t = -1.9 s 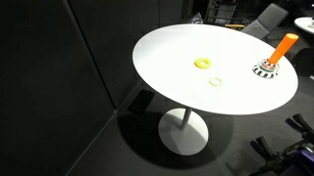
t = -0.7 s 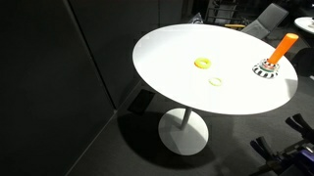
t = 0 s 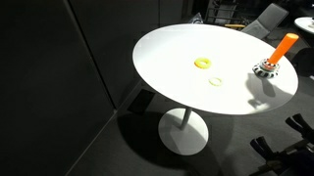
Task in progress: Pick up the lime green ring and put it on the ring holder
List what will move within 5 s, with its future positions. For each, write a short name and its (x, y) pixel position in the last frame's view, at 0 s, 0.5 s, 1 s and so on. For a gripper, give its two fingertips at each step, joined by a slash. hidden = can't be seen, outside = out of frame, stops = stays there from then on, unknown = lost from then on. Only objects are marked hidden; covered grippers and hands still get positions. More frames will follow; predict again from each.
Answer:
gripper: outside outside outside/(309, 17) (311, 25)/(292, 31) (272, 45)/(254, 50) (246, 55)/(229, 61) (233, 64)/(217, 70) (226, 71)/(211, 76) (222, 73)/(208, 79) (221, 75)/(207, 81) (218, 76)/(208, 81)

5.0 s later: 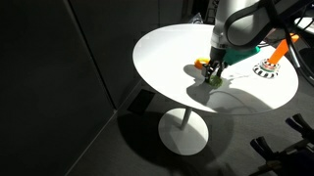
lime green ring: (215, 81) (218, 72) (232, 55) (253, 43) (273, 33) (287, 28) (297, 31) (305, 34) (302, 34) (300, 34) (299, 35)
gripper: (218, 76)/(208, 81) (220, 68)/(210, 72) (234, 51)/(222, 55) (258, 40)/(244, 43) (279, 29)/(263, 32) (294, 24)/(277, 27) (308, 27)/(291, 29) (310, 32)/(293, 34) (306, 32)/(290, 34) (304, 32)/(288, 34) (301, 32)/(286, 34)

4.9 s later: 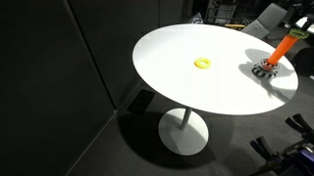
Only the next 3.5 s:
lime green ring: (298, 34) (300, 37) (302, 40) (290, 48) (269, 62) stops
gripper: (303, 32)/(287, 34) (301, 35)/(286, 36) (305, 39)/(290, 40) (303, 38)/(288, 39) (309, 34)/(288, 36) outside/(294, 37) (309, 28)/(289, 32) outside/(297, 30)

